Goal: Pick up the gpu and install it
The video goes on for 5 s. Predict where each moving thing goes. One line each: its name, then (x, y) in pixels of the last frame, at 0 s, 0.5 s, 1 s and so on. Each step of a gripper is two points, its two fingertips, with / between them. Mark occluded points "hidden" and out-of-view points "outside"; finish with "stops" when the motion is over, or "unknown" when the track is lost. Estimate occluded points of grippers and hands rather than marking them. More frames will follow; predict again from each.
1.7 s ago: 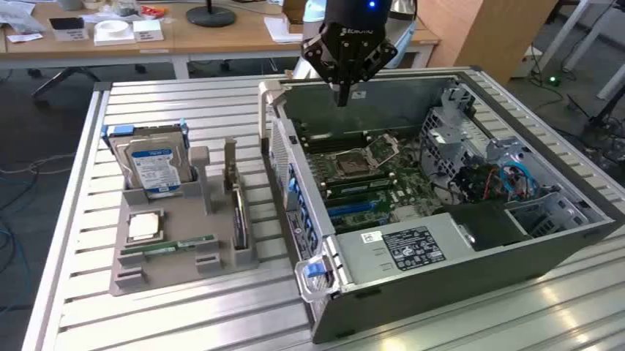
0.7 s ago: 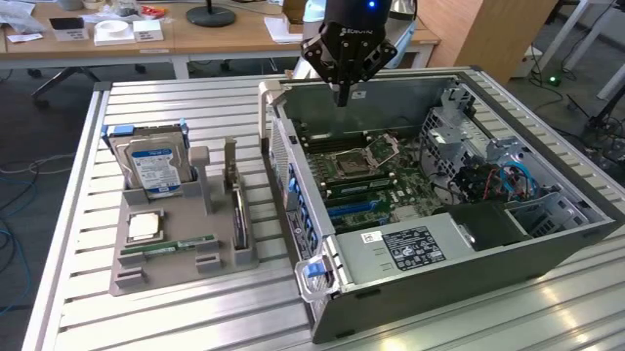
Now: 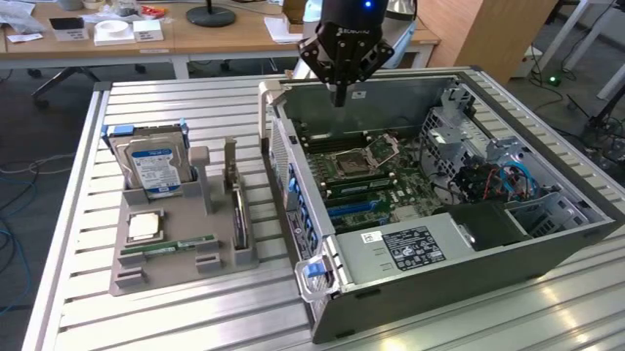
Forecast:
black two-finger robot gripper: (337, 106)/(342, 106) (330, 107)/(335, 107) (323, 108)/(328, 108) (317, 109)/(321, 109) (310, 109)/(315, 109) (303, 110)/(309, 110) (298, 110)/(304, 110) (293, 111)/(299, 111) (288, 111)/(294, 111) (283, 112)/(289, 112) (280, 112)/(286, 112)

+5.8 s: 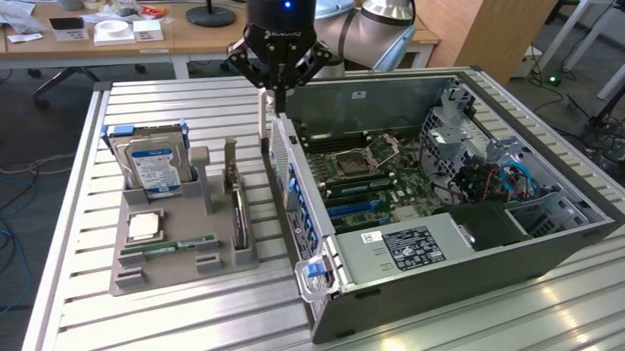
black two-finger robot gripper: (277, 112)/(283, 112) (271, 113)/(277, 113) (262, 114)/(268, 114) (251, 115)/(257, 115) (243, 116)/(249, 116) (235, 117)/(241, 117) (229, 119)/(235, 119) (229, 123)/(235, 123) (230, 128)/(236, 128) (230, 132)/(237, 132) (230, 135)/(237, 135)

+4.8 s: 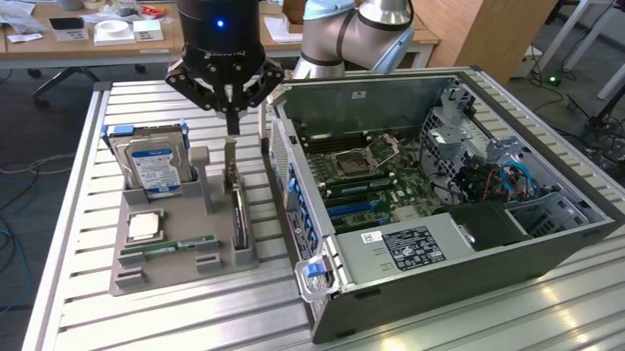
black two-finger robot gripper: (230, 135)/(237, 135) (229, 136)/(235, 136) (227, 137)/(234, 137) (225, 138)/(232, 138) (223, 139)/(230, 139) (220, 140)/(232, 139) (217, 140)/(235, 139) (214, 141)/(238, 139) (211, 143)/(240, 141) (212, 149)/(241, 146) (213, 153)/(241, 151)

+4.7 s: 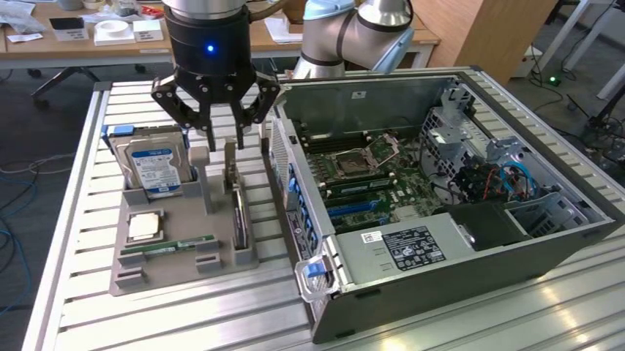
black two-finger robot gripper: (213, 151)/(241, 148) (213, 155)/(241, 152) (213, 157)/(242, 155) (214, 160)/(242, 158) (214, 162)/(242, 160) (215, 163)/(242, 161) (215, 165)/(242, 163) (216, 168)/(242, 166) (215, 170)/(243, 167) stops

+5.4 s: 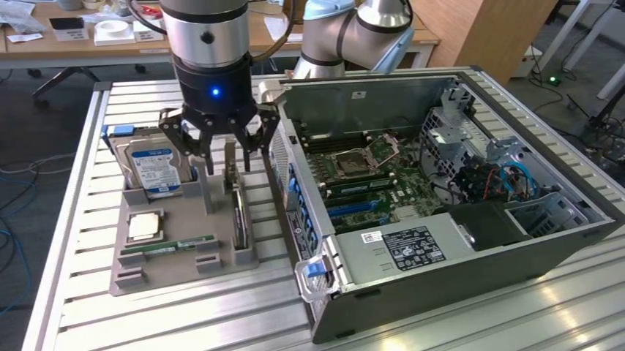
black two-finger robot gripper: (211, 175)/(248, 171) (211, 177)/(248, 174) (213, 182)/(248, 178) (214, 186)/(248, 183) (214, 189)/(248, 186) (215, 191)/(249, 188) (215, 194)/(249, 190) (216, 196)/(250, 192) stops

